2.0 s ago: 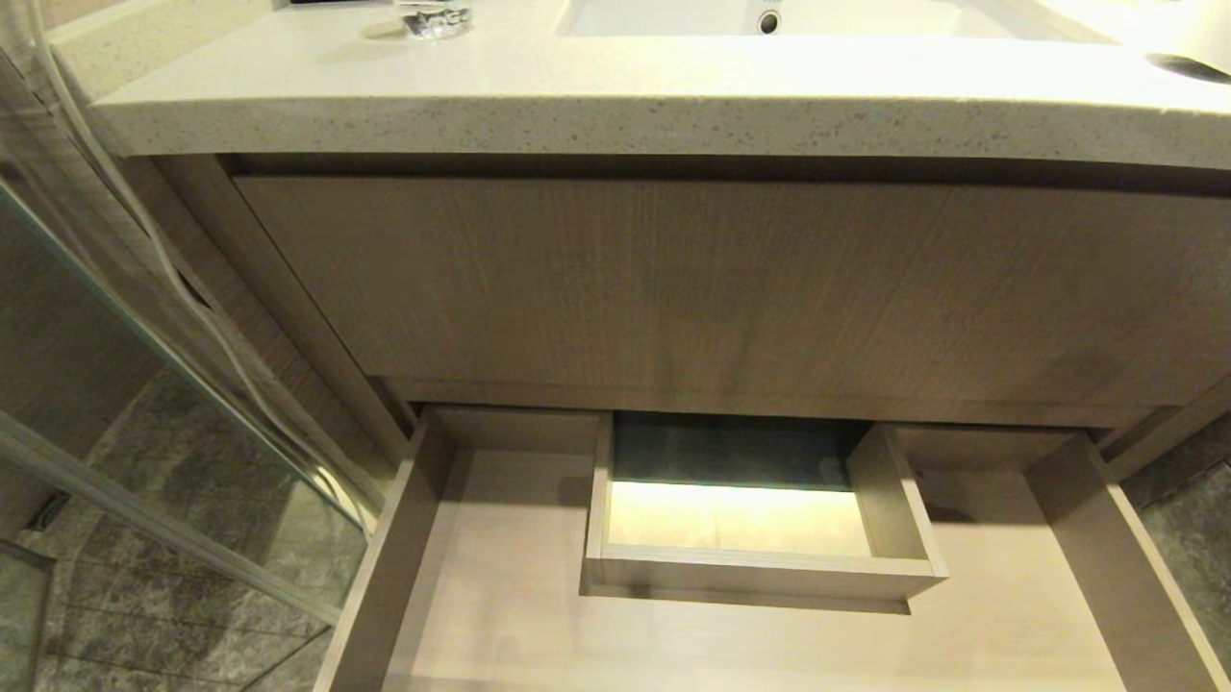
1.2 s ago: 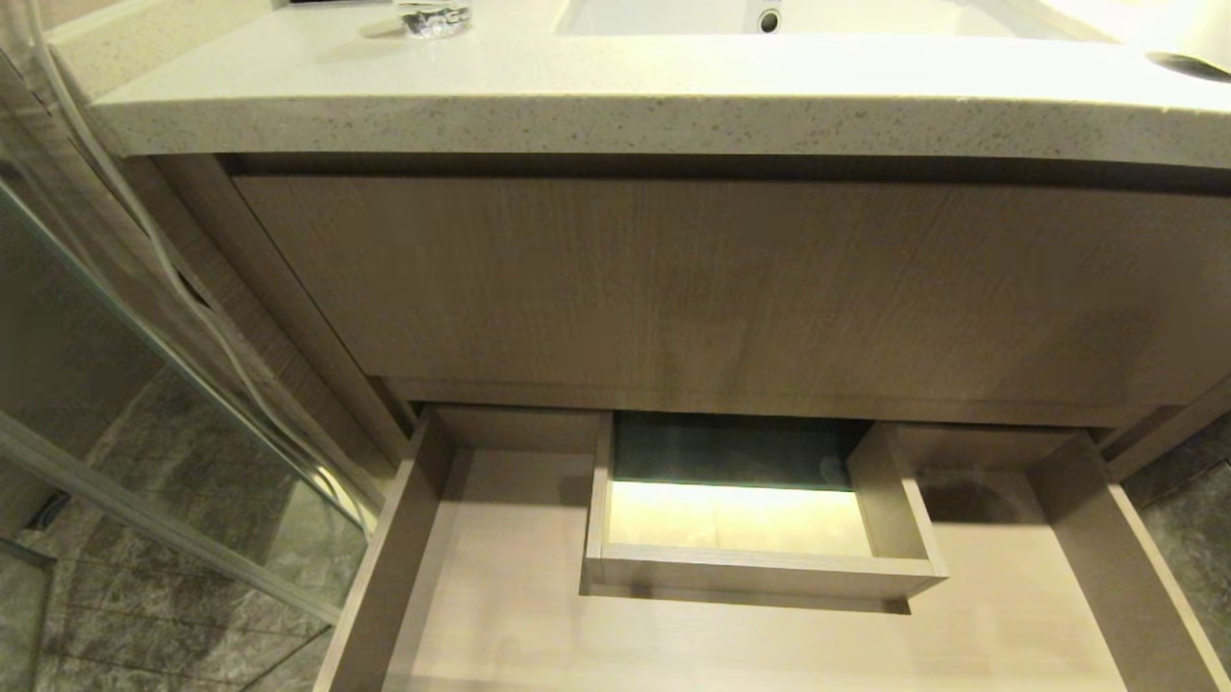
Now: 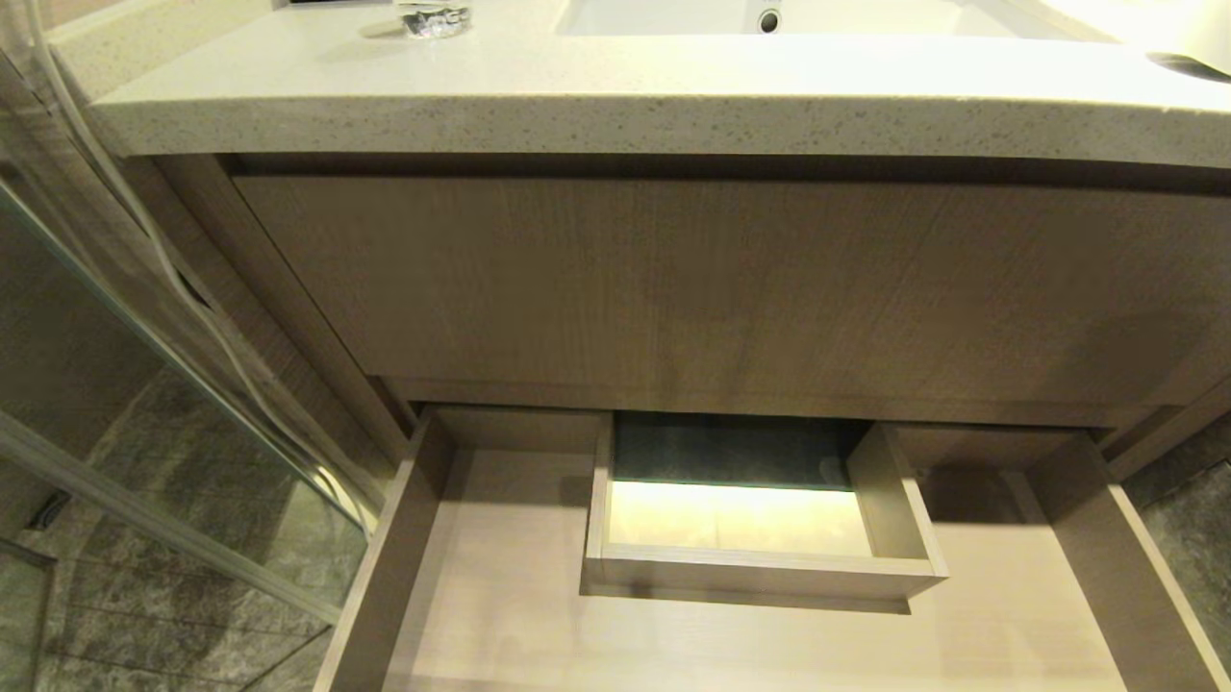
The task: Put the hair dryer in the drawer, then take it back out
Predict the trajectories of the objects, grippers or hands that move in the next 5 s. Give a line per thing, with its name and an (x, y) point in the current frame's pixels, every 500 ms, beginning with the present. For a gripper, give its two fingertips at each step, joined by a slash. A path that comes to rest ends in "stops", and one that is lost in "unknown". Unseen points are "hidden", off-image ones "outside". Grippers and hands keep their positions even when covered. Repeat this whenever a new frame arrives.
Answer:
wooden drawer with green label: (762, 565) (762, 565) (762, 565) (762, 565) (762, 561) (760, 535) (758, 494) (758, 466) (758, 449) stops
robot's right gripper: outside outside outside outside outside outside (1186, 520)/(1189, 520) (1225, 522)/(1228, 521) outside outside outside

